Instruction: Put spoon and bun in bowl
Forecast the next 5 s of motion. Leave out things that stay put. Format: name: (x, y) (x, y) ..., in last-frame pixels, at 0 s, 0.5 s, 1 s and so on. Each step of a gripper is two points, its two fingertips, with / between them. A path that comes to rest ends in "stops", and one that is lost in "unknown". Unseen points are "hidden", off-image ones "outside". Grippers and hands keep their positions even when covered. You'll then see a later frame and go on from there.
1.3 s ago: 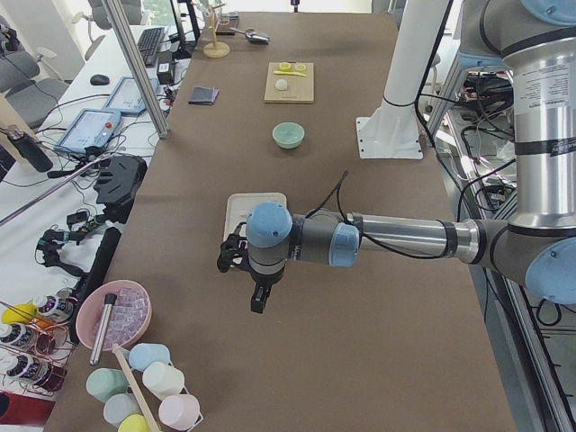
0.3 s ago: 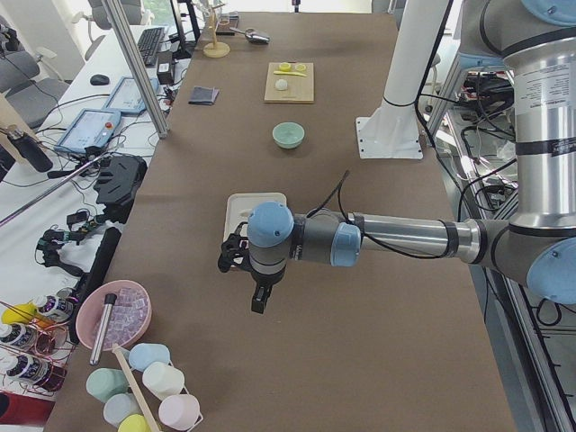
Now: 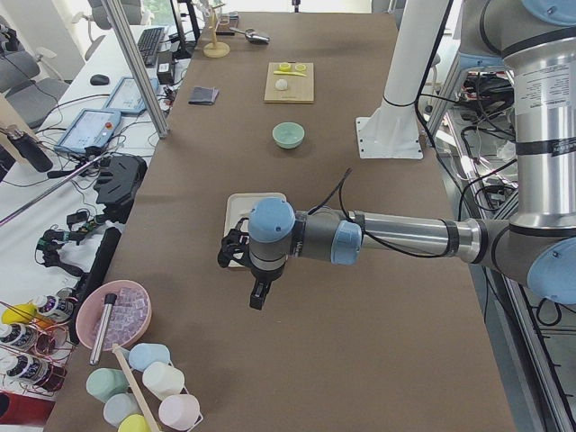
white spoon: hidden hidden hidden hidden hidden (262, 212) (262, 212) (262, 209) (260, 194) (263, 162) (275, 136)
robot's left gripper: (260, 302)/(271, 271) (258, 300)/(270, 269) (252, 288)/(263, 259) (254, 266)/(260, 238) (254, 238)/(257, 214) (251, 221)/(253, 200) (250, 217)/(252, 199) (255, 217)/(257, 207) (256, 206)/(257, 204) (257, 165)/(257, 163) (276, 132)/(276, 131)
robot's right gripper: (297, 12)/(294, 5) (296, 11)/(293, 5) (293, 13)/(290, 7) (291, 29)/(288, 23) (289, 47)/(286, 41) (287, 63)/(284, 56) (287, 69)/(284, 61) (286, 70)/(283, 62) (286, 70)/(283, 63) (284, 71)/(281, 64) (280, 79)/(278, 71)

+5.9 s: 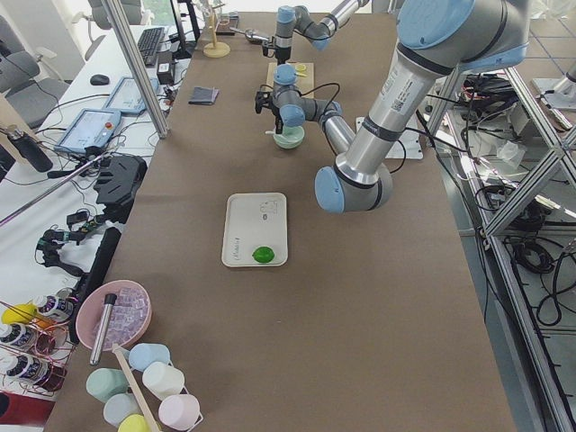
round white bun: hidden hidden hidden (289, 110) (291, 125) (292, 136) stops
robot's left gripper: (278, 132)/(279, 125) (270, 132)/(272, 115) (257, 149)/(262, 130) (248, 183)/(257, 162) (246, 190)/(256, 169) (246, 191)/(255, 170) (234, 218)/(246, 196) (231, 268)/(247, 242) (253, 306)/(268, 277) (256, 315)/(270, 284) (258, 313)/(271, 281)
robot's right gripper: (282, 85)/(280, 77) (281, 83)/(280, 82) (274, 86)/(274, 85) (291, 111)/(291, 110) (294, 125)/(294, 123) (288, 120)/(290, 113) (281, 70)/(281, 62) (283, 27)/(279, 19) (286, 7)/outside stops

